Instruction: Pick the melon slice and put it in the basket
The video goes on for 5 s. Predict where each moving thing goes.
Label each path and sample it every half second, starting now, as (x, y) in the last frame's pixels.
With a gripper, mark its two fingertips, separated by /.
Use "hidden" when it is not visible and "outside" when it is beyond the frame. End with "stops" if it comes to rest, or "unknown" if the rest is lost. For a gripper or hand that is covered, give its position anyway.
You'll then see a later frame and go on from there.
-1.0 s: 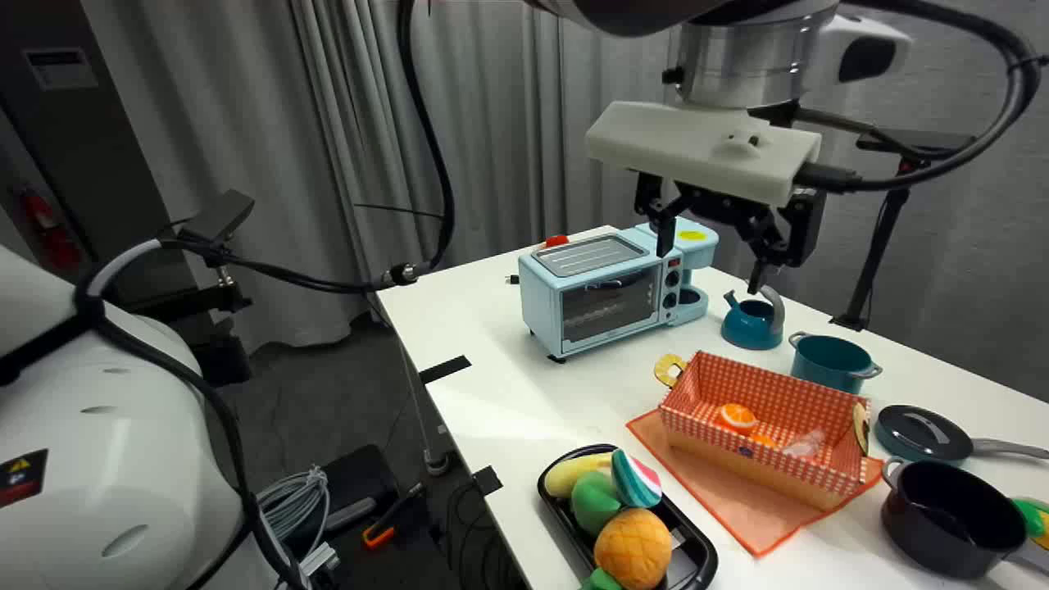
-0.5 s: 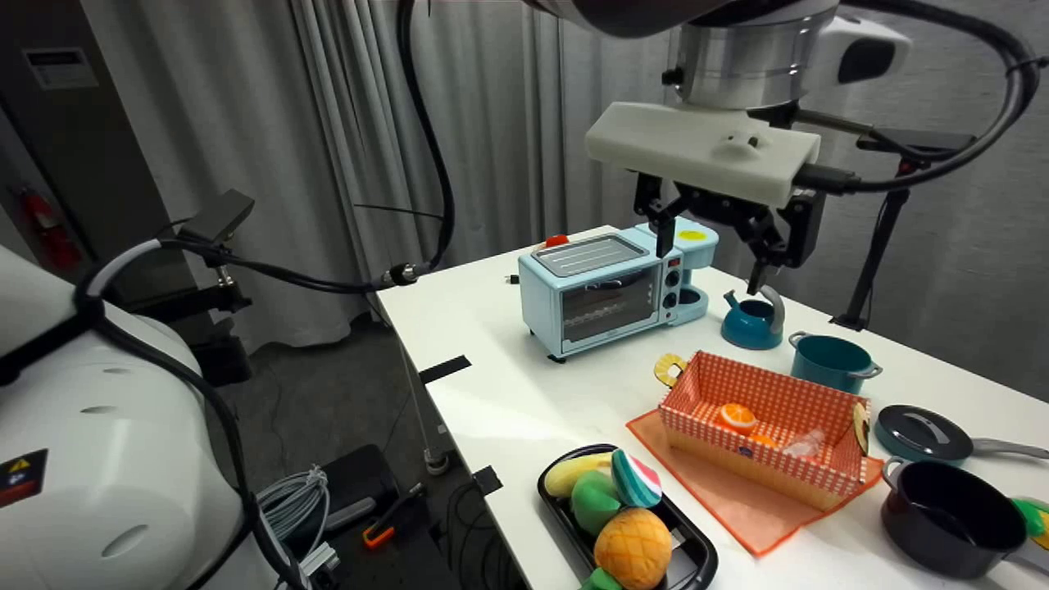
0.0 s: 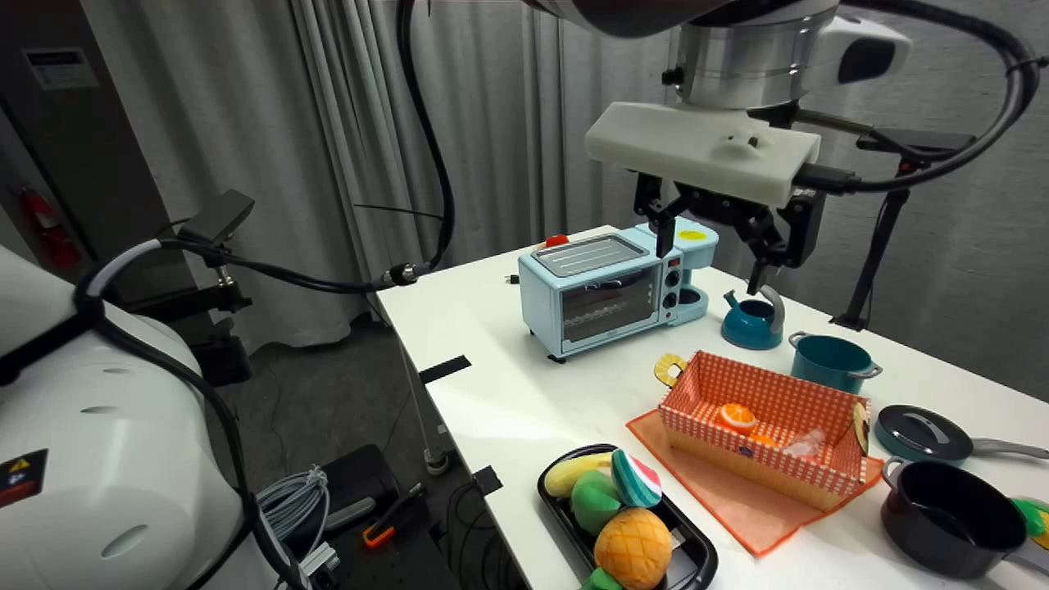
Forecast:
plush watermelon slice: (636, 479) (636, 479) (636, 479) (636, 479) (636, 479) (636, 479) (636, 479) (640, 477) (645, 475) (654, 474) (668, 469)
gripper: (751, 287)/(667, 254) (751, 287)/(667, 254) (751, 287)/(667, 254) (750, 288)/(667, 255) (736, 332)/(659, 294) (680, 416)/(617, 368) (634, 469)/(578, 421) (627, 508)/(572, 462) (645, 525)/(588, 483) (679, 501)/(619, 465) (681, 501)/(652, 484)

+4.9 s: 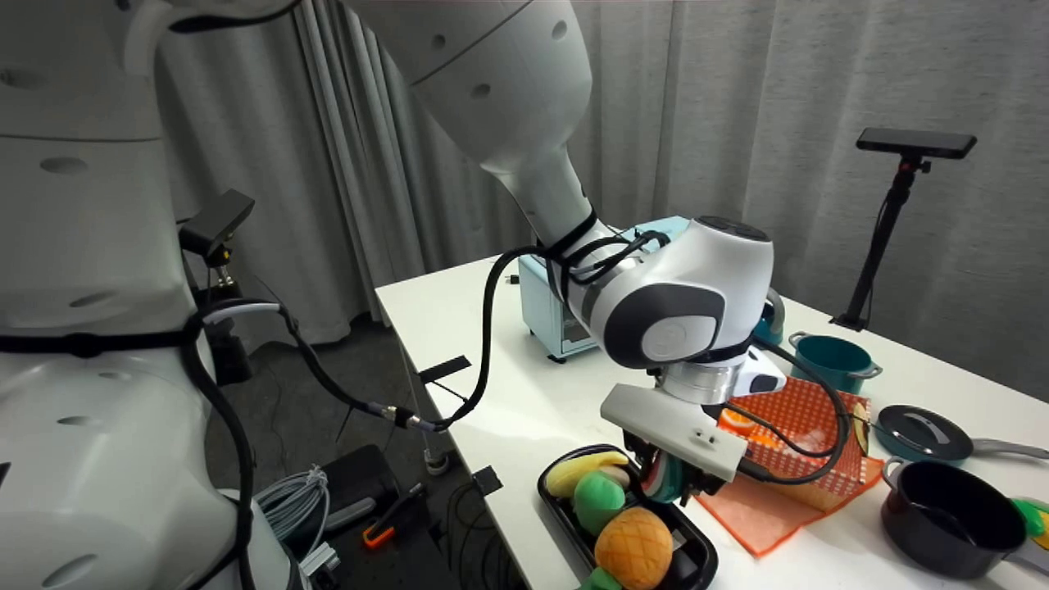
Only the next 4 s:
plush watermelon slice: (662, 474) (685, 457) (727, 389) (779, 364) (818, 375) (830, 392) (825, 408) (820, 425) (819, 426)
gripper: (684, 500)/(644, 477) (685, 487)/(672, 480) (732, 410)/(720, 405) (790, 375)/(777, 371) (830, 397)/(817, 393) (880, 394)/(823, 378) (899, 369)/(820, 351) (889, 341)/(812, 326) (887, 330)/(810, 316)

